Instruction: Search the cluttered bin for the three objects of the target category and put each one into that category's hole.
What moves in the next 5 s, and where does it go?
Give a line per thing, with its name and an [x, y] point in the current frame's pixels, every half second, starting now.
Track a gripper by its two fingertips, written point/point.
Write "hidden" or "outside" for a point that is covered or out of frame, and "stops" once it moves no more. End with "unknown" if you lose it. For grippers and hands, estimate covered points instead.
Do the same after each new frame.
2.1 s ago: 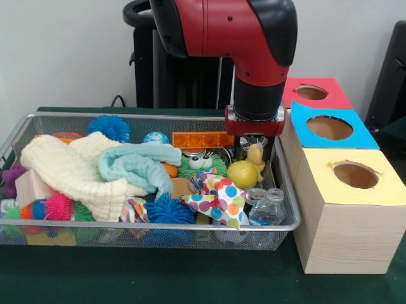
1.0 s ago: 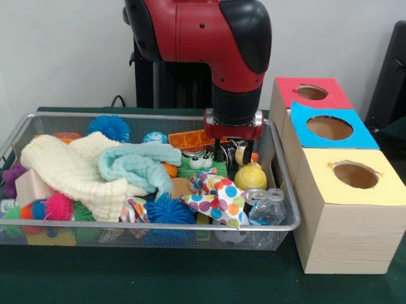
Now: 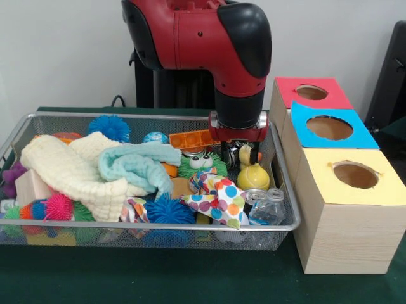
orange toy brick: [199, 139] [198, 139] [197, 139] [198, 138] [200, 134] [202, 136] [200, 134] [193, 129] stops
gripper: [246, 162]/[225, 162] [247, 162]/[226, 162] [252, 165]/[232, 166] [253, 166]/[233, 167] [243, 167]/[243, 167] [243, 168]/[243, 168] [249, 168]/[236, 168] [252, 162]/[233, 162] [254, 156]/[234, 157] [253, 157]/[233, 158] [244, 156]/[243, 156]

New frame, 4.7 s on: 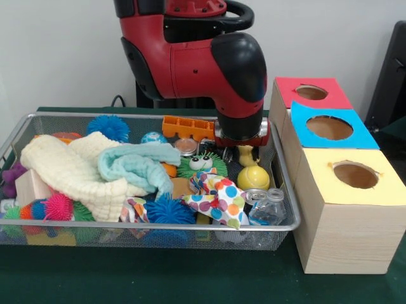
yellow plush duck: [247, 155] [249, 151] [247, 152] [244, 155] [242, 151] [245, 143] [250, 133] [259, 116] [276, 92] [295, 73] [305, 72]
orange toy brick: [192, 129] [195, 129] [198, 131] [214, 135] [224, 138] stops
gripper: [252, 157]/[233, 158] [244, 154]/[244, 154] [244, 150]/[243, 150] [239, 163]/[239, 163] [237, 157]/[236, 157] [238, 152]/[237, 152] [245, 140]/[244, 140] [249, 126]/[248, 126] [264, 108]/[263, 108] [288, 79]/[287, 78] [300, 77]/[299, 77]

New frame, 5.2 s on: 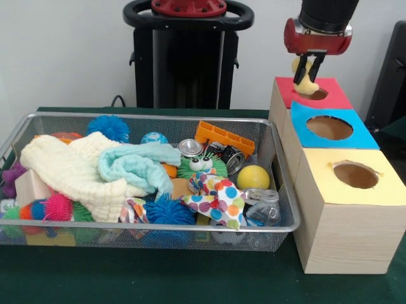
yellow plush duck: [304, 77] [299, 75] [307, 71] [313, 73] [312, 74] [311, 76] [312, 78] [312, 82] [313, 88] [311, 97] hidden
gripper: [298, 84]/[298, 84] [293, 81]/[292, 81] [303, 76]/[303, 76] [309, 79]/[308, 79] [305, 81]/[305, 81] [306, 82]/[305, 82] [304, 83]/[304, 83] [304, 89]/[304, 89] [307, 98]/[303, 98] [313, 98]/[299, 97] [313, 99]/[299, 97]

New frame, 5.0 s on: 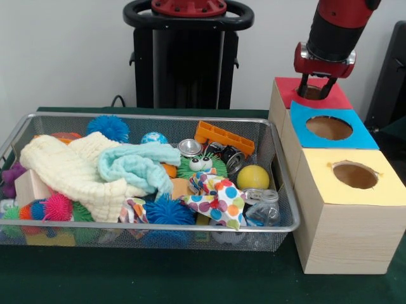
gripper: [313, 98]/[299, 97] [306, 98]/[306, 98] [305, 95]/[305, 95] [307, 84]/[307, 84] [284, 91]/[284, 91] [201, 104]/[201, 104] [131, 122]/[131, 122] [108, 134]/[108, 134] [103, 147]/[82, 141] [85, 159]/[63, 153] [97, 169]/[75, 164]

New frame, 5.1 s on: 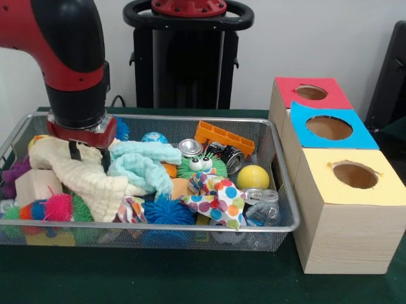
cream cloth: [84, 175] [88, 176] [94, 175] [108, 173] [133, 170] [177, 167] [204, 160] [220, 155] [216, 157] [211, 157] [211, 156]
light blue cloth: [144, 166] [143, 163] [148, 162] [156, 161] [173, 160] [190, 157] [200, 156] stops
polka-dot fabric bow: [216, 199] [216, 199] [216, 199] [216, 199] [216, 199] [226, 198] [233, 196] [235, 195] [233, 195] [228, 197] [226, 198]
gripper: [101, 171]/[79, 167] [93, 170]/[93, 170] [97, 159]/[97, 159] [123, 147]/[123, 147] [168, 146]/[168, 146] [212, 145]/[212, 145] [244, 154]/[244, 154] [254, 160]/[254, 160] [260, 160]/[239, 161] [264, 154]/[242, 156] [258, 136]/[234, 136]

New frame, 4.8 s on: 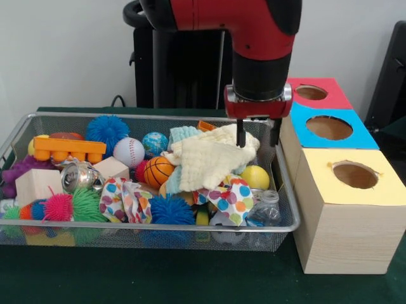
crushed silver can: [82, 178] [82, 178] [82, 178] [82, 178] [82, 178] [82, 178] [82, 178] [81, 177] [83, 179] [99, 182] [105, 187]
crumpled polka-dot fabric: [126, 203] [126, 203] [126, 203] [126, 203] [126, 203] [126, 203] [126, 203] [122, 205] [124, 206] [134, 204] [146, 201]
gripper: [265, 148]/[242, 149] [246, 130]/[222, 130] [218, 131]/[193, 130] [190, 147]/[166, 146] [157, 157]/[133, 155] [132, 160]/[109, 157] [119, 167]/[95, 165] [98, 183]/[73, 181] [98, 191]/[74, 189] [118, 191]/[94, 191] [143, 191]/[119, 192]

